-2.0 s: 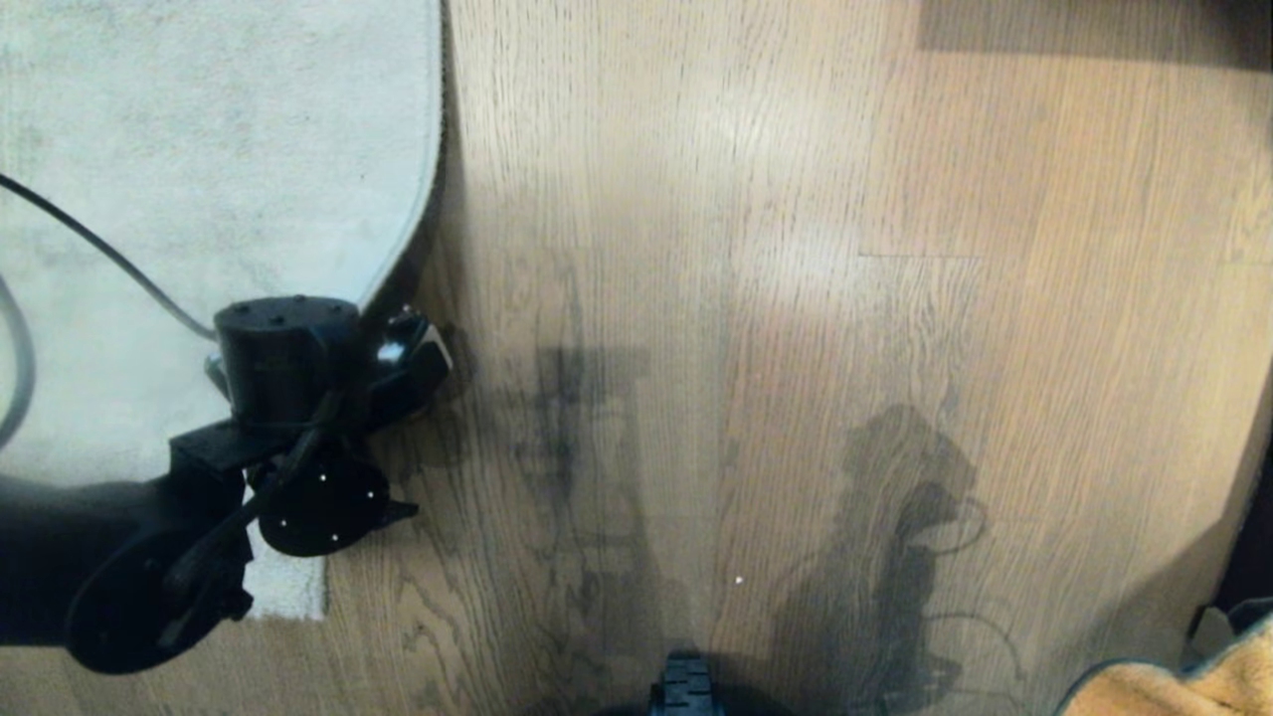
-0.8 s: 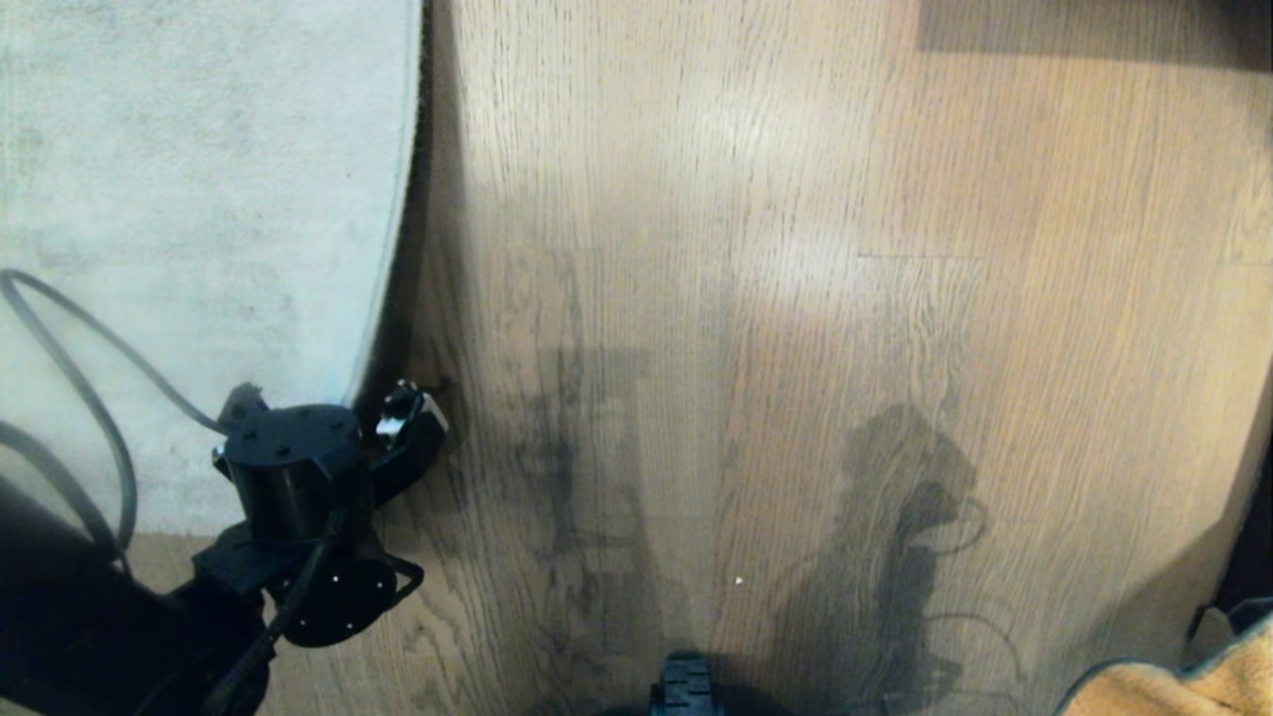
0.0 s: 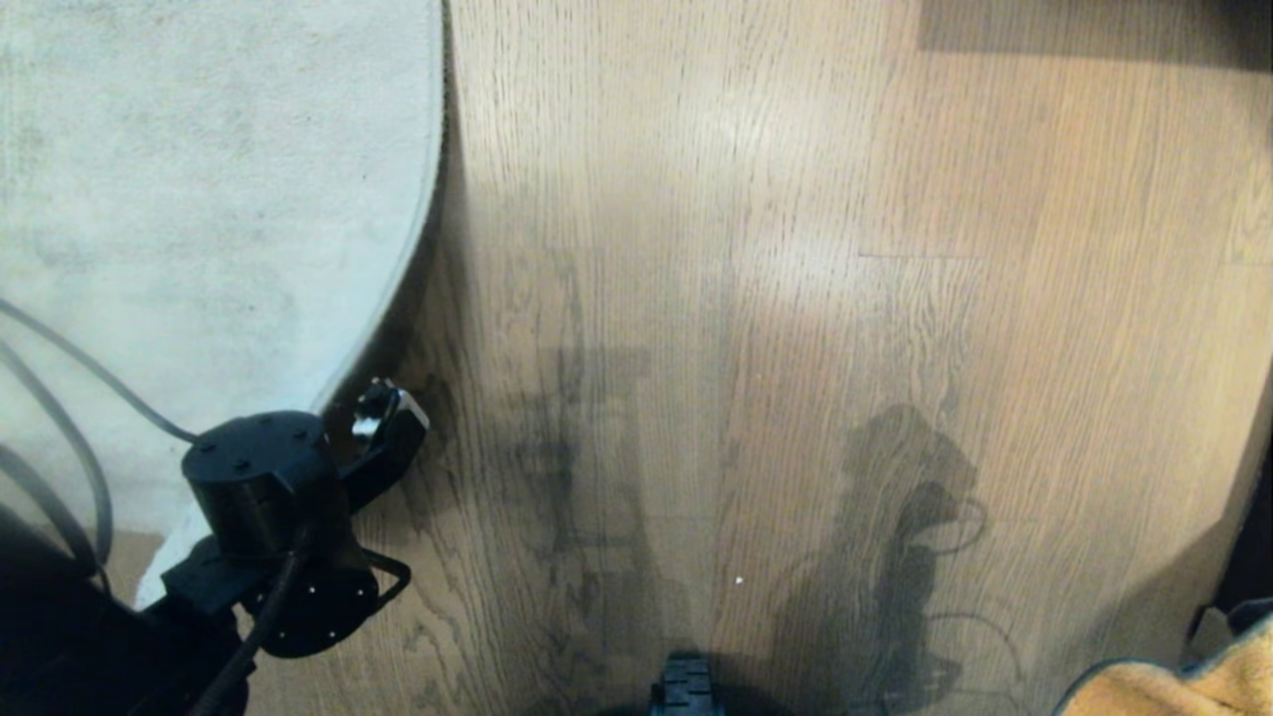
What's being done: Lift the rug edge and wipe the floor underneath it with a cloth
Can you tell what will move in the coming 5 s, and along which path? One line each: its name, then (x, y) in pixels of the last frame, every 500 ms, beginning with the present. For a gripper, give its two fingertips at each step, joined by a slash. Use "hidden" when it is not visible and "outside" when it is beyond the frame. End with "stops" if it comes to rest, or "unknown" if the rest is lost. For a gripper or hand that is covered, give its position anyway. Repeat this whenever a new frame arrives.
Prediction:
light grey rug: (195, 243) (193, 235) (190, 228) (184, 220) (177, 213) (170, 207) (165, 205) (160, 203) (163, 218) (167, 238) (174, 257)
robot's left gripper: (275, 431)/(281, 437) (250, 414)/(258, 420) (206, 401)/(216, 406) (152, 408)/(162, 414) (117, 395)/(128, 401) (93, 406)/(105, 412) (74, 407)/(86, 413) (67, 409)/(79, 415) stops

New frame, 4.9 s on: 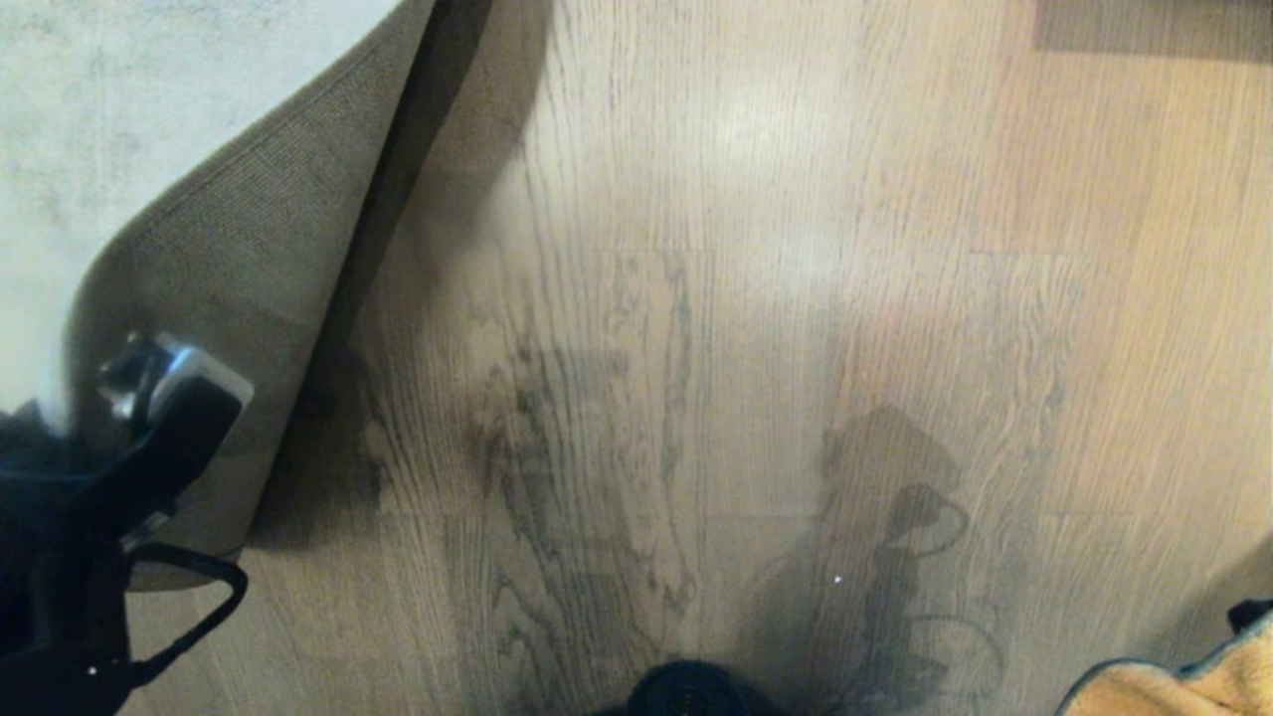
light grey rug: (171, 255) (192, 273) stops
orange cloth: (1203, 712) (1203, 712) (1203, 712) (1203, 712) (1203, 712) (1205, 711) (1209, 703) (1174, 642) (1042, 510) (832, 487) (671, 474)
robot's left gripper: (63, 414)/(76, 420) (60, 410)/(72, 417) (57, 409)/(70, 416) (54, 410)/(66, 417) (34, 407)/(47, 414) (39, 391)/(51, 398) (58, 382)/(70, 390) (50, 384)/(62, 391) stops
robot's right gripper: outside outside outside outside outside outside outside outside (1087, 487)/(1095, 469) (833, 478)/(839, 459) (682, 483)/(690, 466)

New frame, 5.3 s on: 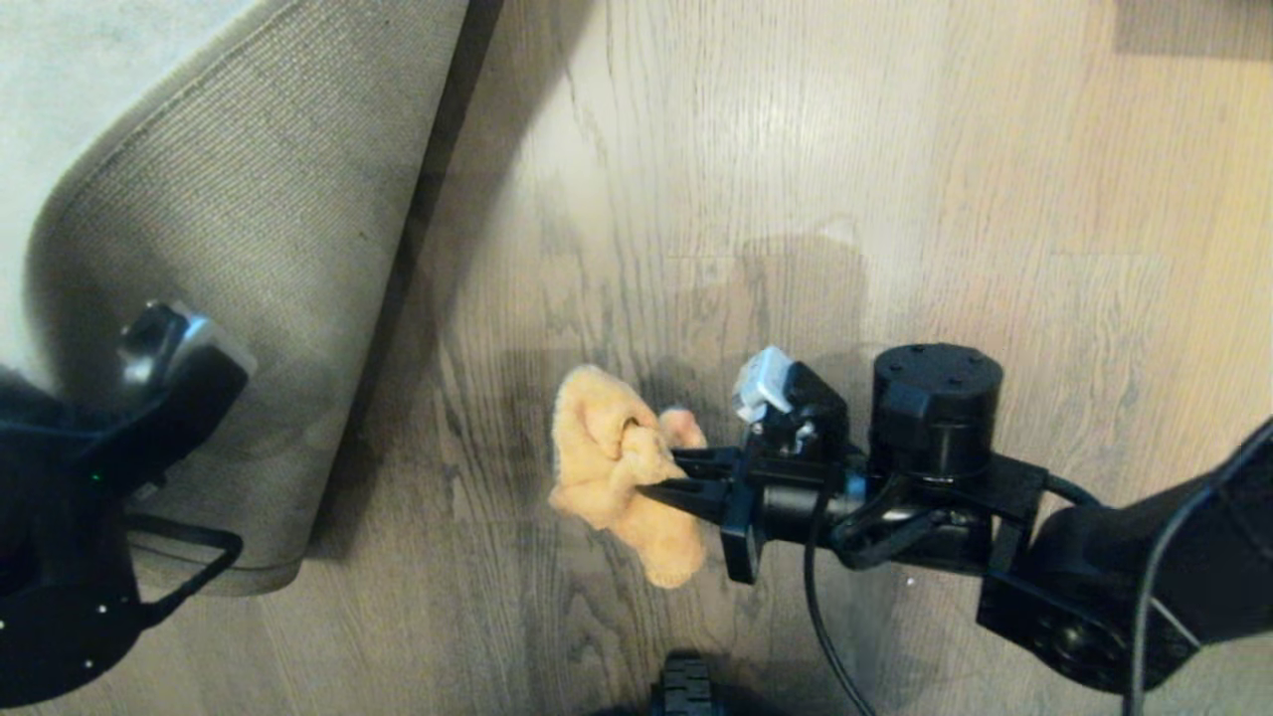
orange cloth: (625, 475) (589, 453) (567, 436) (568, 409) (569, 392) (568, 338) (571, 274) (583, 233) (588, 264) (602, 374) (604, 446)
robot's right gripper: (641, 471)/(649, 456) (599, 452)/(607, 439) (574, 433)/(583, 422) (577, 408)/(587, 399) (585, 390)/(595, 381) (608, 328)/(618, 321) (638, 255)/(649, 249) (653, 221)/(664, 216) (629, 256)/(639, 250) (626, 377)/(636, 369) (622, 469)/(631, 459)

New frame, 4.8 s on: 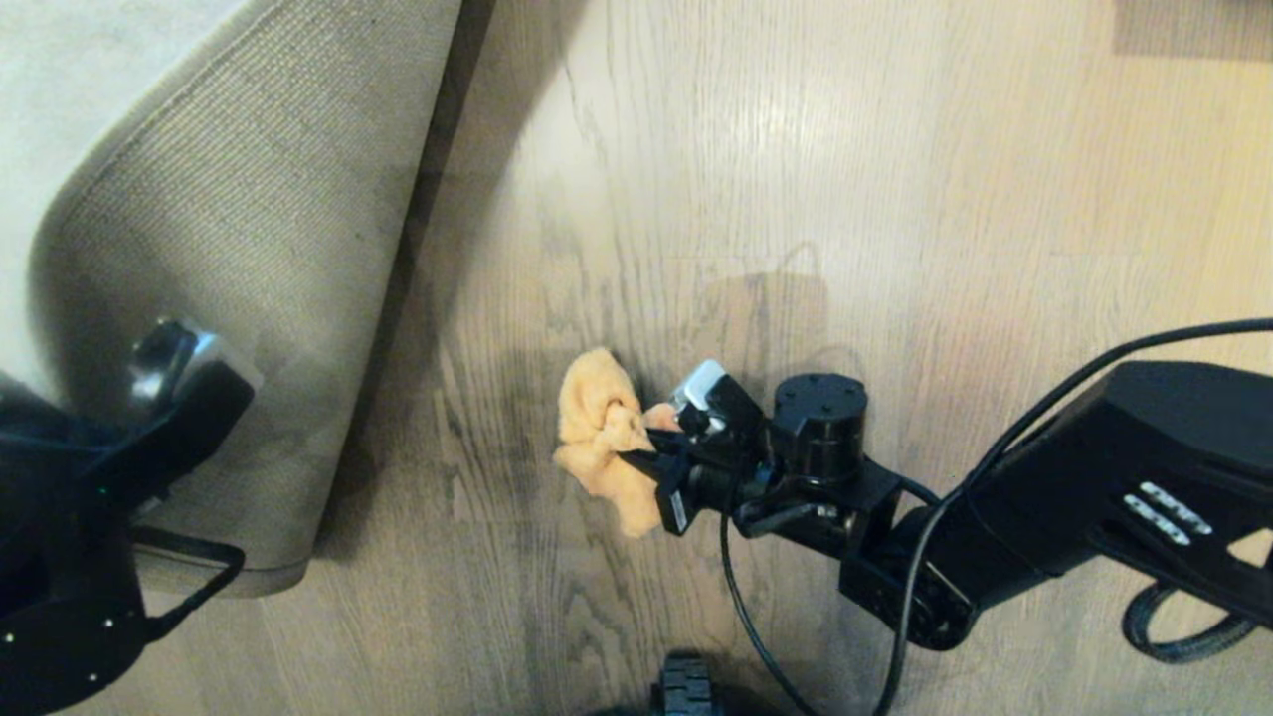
orange cloth: (611, 440) (594, 454) (583, 435) (579, 376) (588, 340) (613, 361) (637, 382) (639, 478) (608, 548) (588, 543) (602, 477)
robot's left gripper: (59, 396)/(70, 404) (60, 404)/(71, 411) (66, 412)/(77, 419) (71, 415)/(81, 422) (71, 415)/(81, 423) (71, 414)/(81, 422) (71, 412)/(81, 419) (73, 414)/(83, 421) (80, 416)/(89, 424) (95, 417)/(104, 424) (100, 419)/(109, 426)
robot's right gripper: (624, 440)/(633, 430) (611, 479)/(620, 468) (592, 442)/(602, 433) (595, 365)/(604, 358) (632, 279)/(642, 273) (658, 243)/(668, 238) (662, 332)/(671, 326) (649, 476)/(658, 465) (603, 580)/(613, 567) (589, 575)/(598, 564) (610, 484)/(620, 476)

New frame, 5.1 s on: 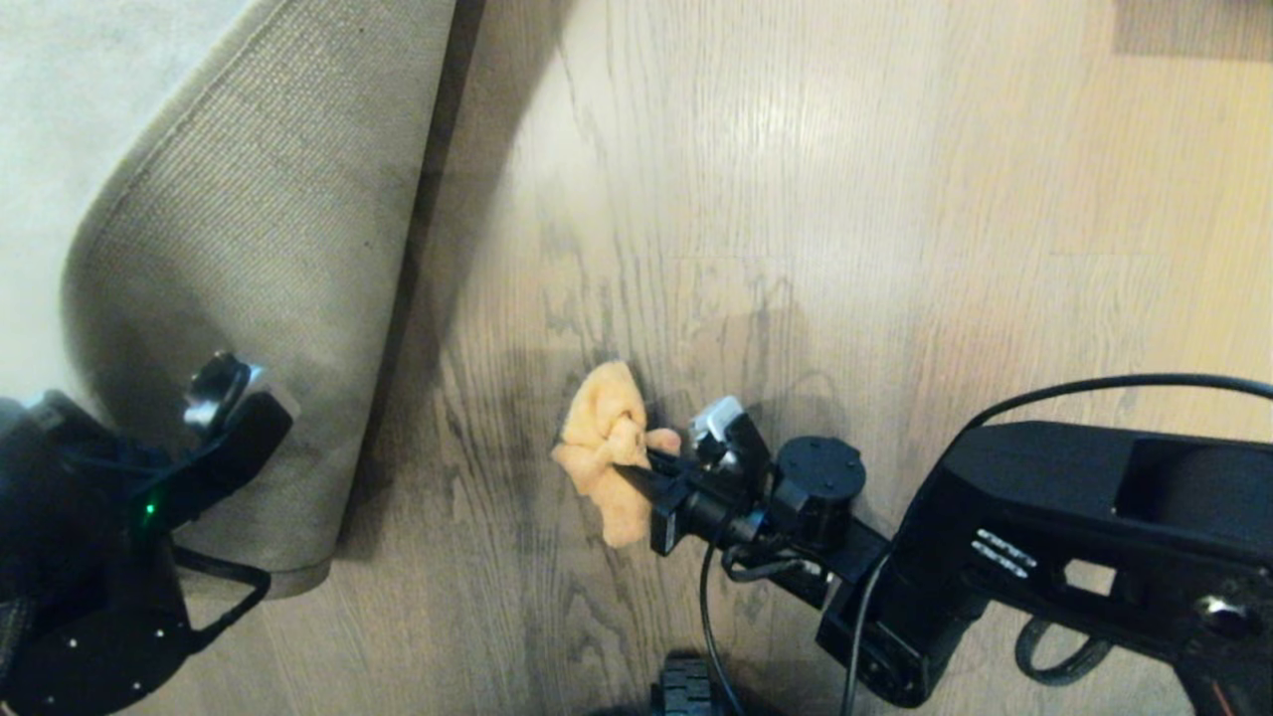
orange cloth: (611, 452) (646, 362) (678, 324) (712, 336) (699, 459) (631, 533) (606, 509) (629, 433) (652, 358) (712, 328) (781, 304)
robot's right gripper: (620, 454)/(630, 446) (657, 364)/(667, 358) (689, 314)/(701, 309) (728, 334)/(739, 328) (726, 469)/(736, 461) (622, 539)/(633, 529) (601, 524)/(612, 516) (626, 428)/(637, 422) (670, 358)/(681, 354) (710, 319)/(721, 316) (798, 305)/(810, 302)

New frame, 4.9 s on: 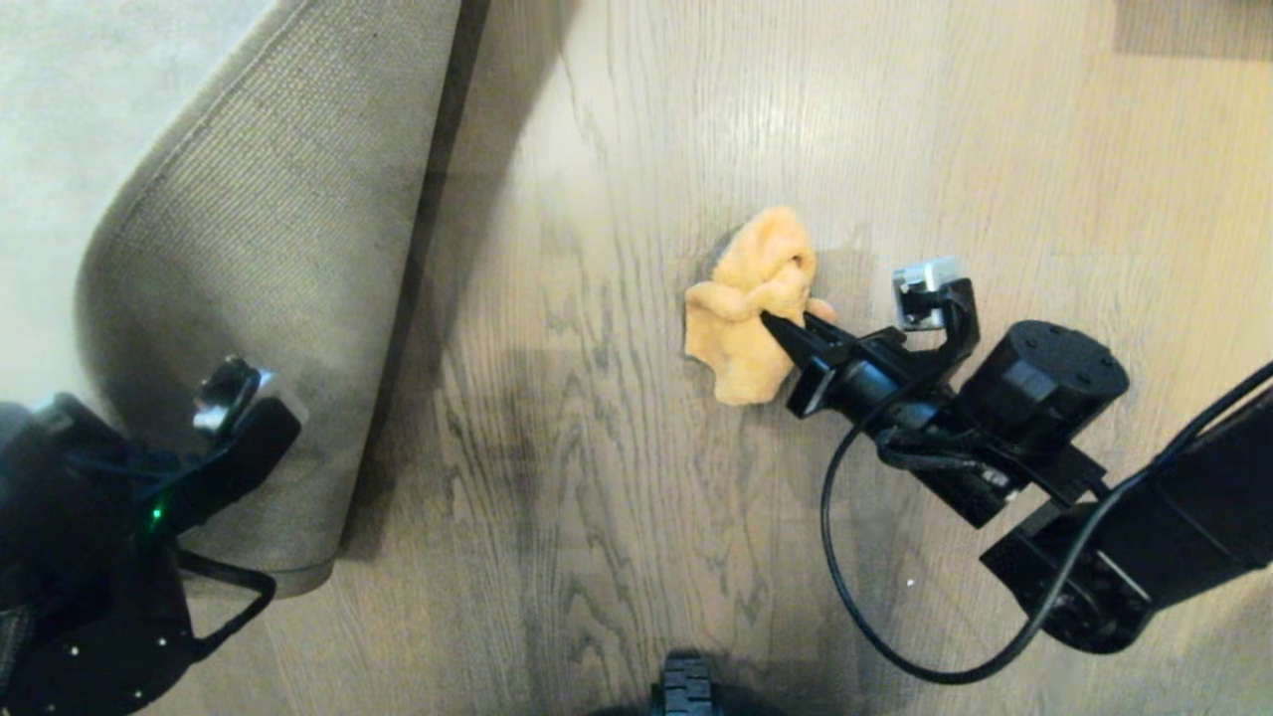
orange cloth: (756, 306) (852, 301) (987, 340) (1141, 374) (1179, 481) (1207, 589) (1201, 631) (1194, 673) (1189, 704) (1212, 700) (1222, 707)
robot's left gripper: (111, 419)/(120, 427) (119, 419)/(128, 427) (124, 418)/(132, 426) (132, 416)/(141, 424) (135, 415)/(143, 422) (134, 416)/(142, 423) (137, 414)/(145, 422) (138, 414)/(147, 421) stops
robot's right gripper: (772, 308)/(783, 305) (880, 301)/(892, 299) (1021, 346)/(1035, 344) (1185, 385)/(1202, 385) (1260, 426)/outside outside outside outside outside outside outside

